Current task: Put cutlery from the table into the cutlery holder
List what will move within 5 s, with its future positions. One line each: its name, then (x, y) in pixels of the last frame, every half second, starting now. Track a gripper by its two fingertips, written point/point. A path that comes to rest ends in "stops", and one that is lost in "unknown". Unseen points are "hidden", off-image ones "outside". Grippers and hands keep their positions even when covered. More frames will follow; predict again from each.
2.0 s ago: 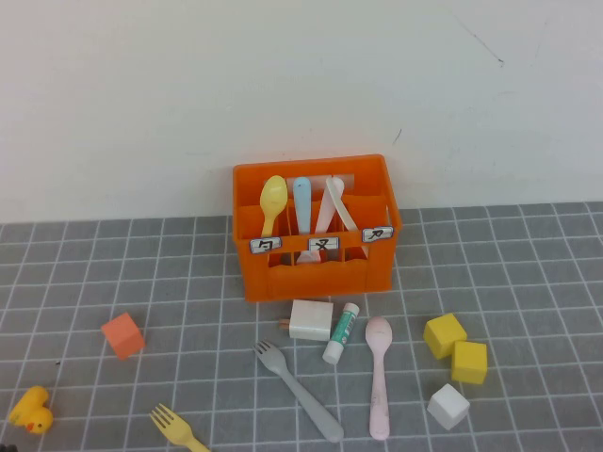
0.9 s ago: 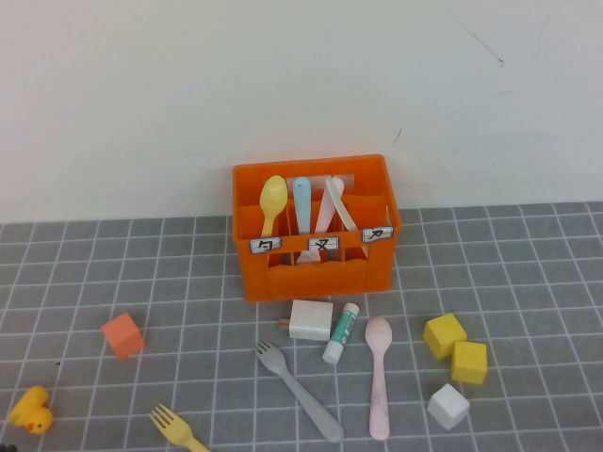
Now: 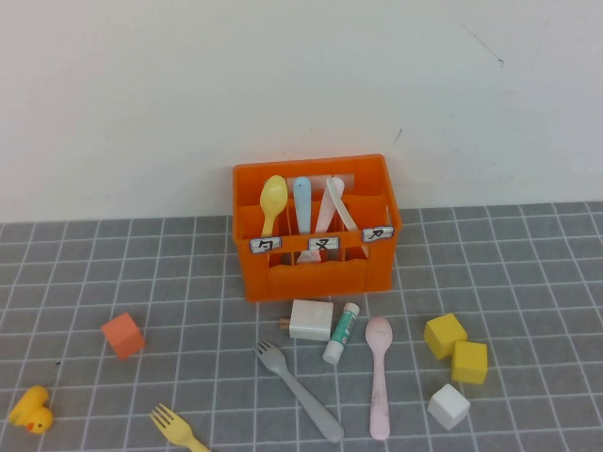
yellow fork: (191, 443) (191, 443) (191, 443) (191, 443) (191, 443) (191, 443) (193, 441) (205, 429) (224, 407) (224, 408) (221, 396)
robot's left gripper: outside outside outside outside outside (190, 431)/(193, 430) outside (195, 431)/(232, 420) (206, 410)/(243, 404) (214, 410)/(240, 405) (217, 413)/(225, 412)

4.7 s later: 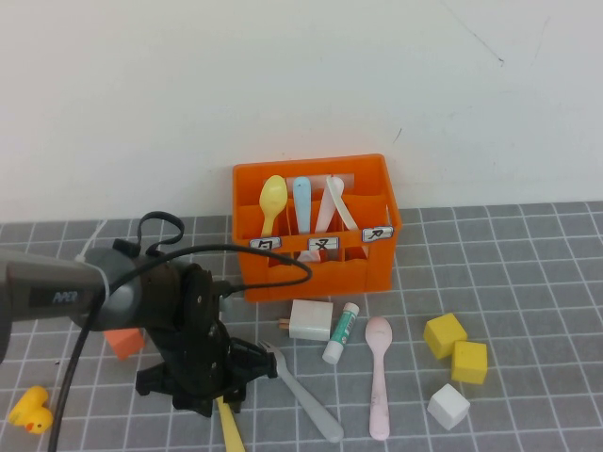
yellow fork: (224, 408) (220, 390) (220, 364) (252, 286) (283, 208) (305, 179) (306, 239) stops
robot's left gripper: (213, 408)/(237, 404) (216, 413)/(225, 412) (218, 325)/(228, 324) (245, 112)/(254, 110) (291, 111)/(299, 112) (304, 150)/(314, 153) (300, 131)/(319, 138) (201, 234)/(201, 234) (279, 363)/(279, 363) (278, 387)/(310, 381) (282, 377)/(314, 375)

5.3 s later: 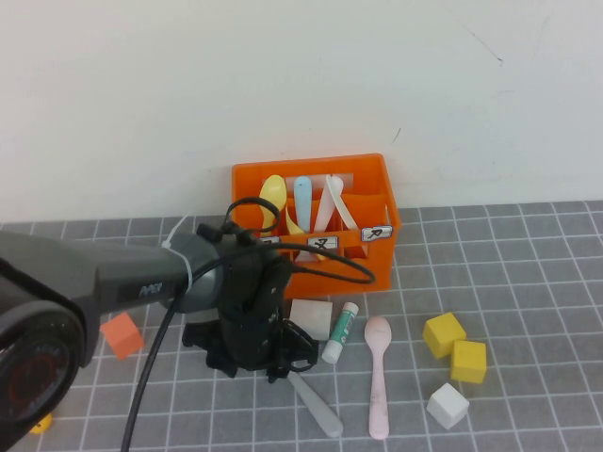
grey fork: (301, 388) (301, 388) (282, 396) (264, 405) (264, 403) (269, 350) (293, 270) (317, 189) (341, 108) (339, 132) (337, 155)
robot's left gripper: (240, 371)/(272, 375) (284, 380)/(315, 374) (234, 392)/(257, 397) (259, 399)/(276, 401) (268, 396)/(276, 397) (274, 339)/(282, 340) (281, 201)/(290, 202) (318, 97)/(328, 99) (342, 116)/(351, 119) (334, 135)/(341, 137) (339, 168)/(346, 170)

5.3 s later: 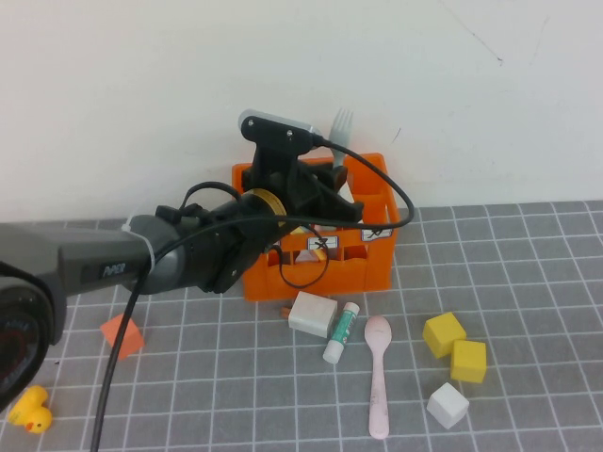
grey fork: (335, 169) (320, 208) (308, 238) stops
pink spoon: (379, 378) (379, 378) (379, 378) (379, 378) (379, 378) (379, 378) (379, 378) (383, 377) (387, 377) (391, 377) (381, 329)
green and white glue stick: (341, 333) (341, 333) (341, 333) (341, 333) (341, 333) (341, 333) (341, 333) (338, 335) (335, 337) (333, 339) (304, 356)
white cube: (449, 406) (449, 406) (449, 406) (449, 406) (449, 406) (449, 406) (449, 406) (452, 405) (455, 403) (458, 402) (465, 399)
robot's left gripper: (339, 173)/(347, 175) (325, 147)/(342, 154) (154, 89)/(155, 90) (14, 277)/(14, 277) outside outside outside stops
robot's right gripper: outside outside outside (599, 367)/(599, 367) (417, 340)/(417, 340) (365, 352)/(368, 349) (369, 374)/(401, 360) (368, 391)/(396, 377) (390, 395)/(409, 378) (396, 391)/(404, 382) (386, 340)/(394, 330)

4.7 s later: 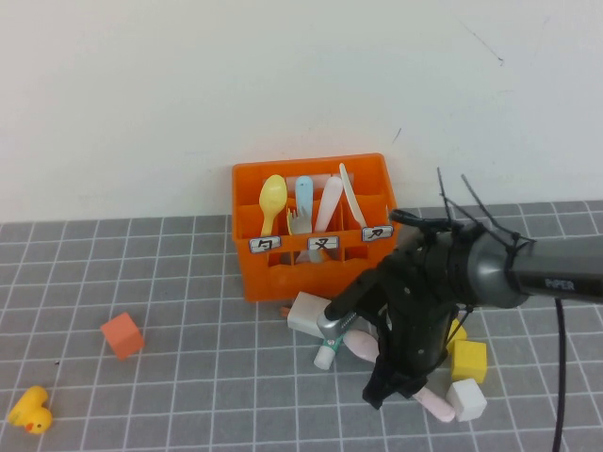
pink spoon: (399, 376) (369, 298) (304, 196) (269, 139) (247, 124) (245, 169) (260, 236) (256, 240) (253, 244) stops
green and white glue stick: (333, 340) (285, 366) (248, 405) (231, 419) (221, 428) stops
robot's right gripper: (401, 388)/(409, 378) (373, 311)/(382, 301) (306, 213)/(318, 206) (271, 118)/(283, 109) (245, 162)/(256, 154) (243, 191)/(254, 183) (230, 159)/(248, 144) (406, 4)/(406, 3) outside outside outside

